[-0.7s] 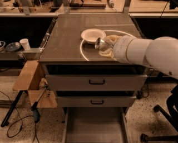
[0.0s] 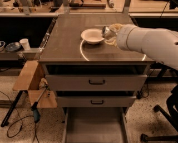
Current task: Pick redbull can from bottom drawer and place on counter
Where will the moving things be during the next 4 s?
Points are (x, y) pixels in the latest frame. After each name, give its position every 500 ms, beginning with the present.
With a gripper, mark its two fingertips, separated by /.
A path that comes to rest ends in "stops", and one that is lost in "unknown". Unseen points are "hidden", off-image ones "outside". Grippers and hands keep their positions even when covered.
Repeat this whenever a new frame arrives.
silver redbull can: (110, 33) (112, 35) (113, 38) (114, 42) (113, 45) (112, 43) (112, 42) (111, 44) (111, 46)
robot gripper: (110, 27)/(106, 41) (112, 29)/(107, 43) (113, 32)/(109, 45) (114, 36)/(109, 49) (113, 39)/(108, 52) (113, 38)/(108, 50) (113, 35)/(108, 49) (113, 34)/(108, 50) (113, 33)/(107, 51)

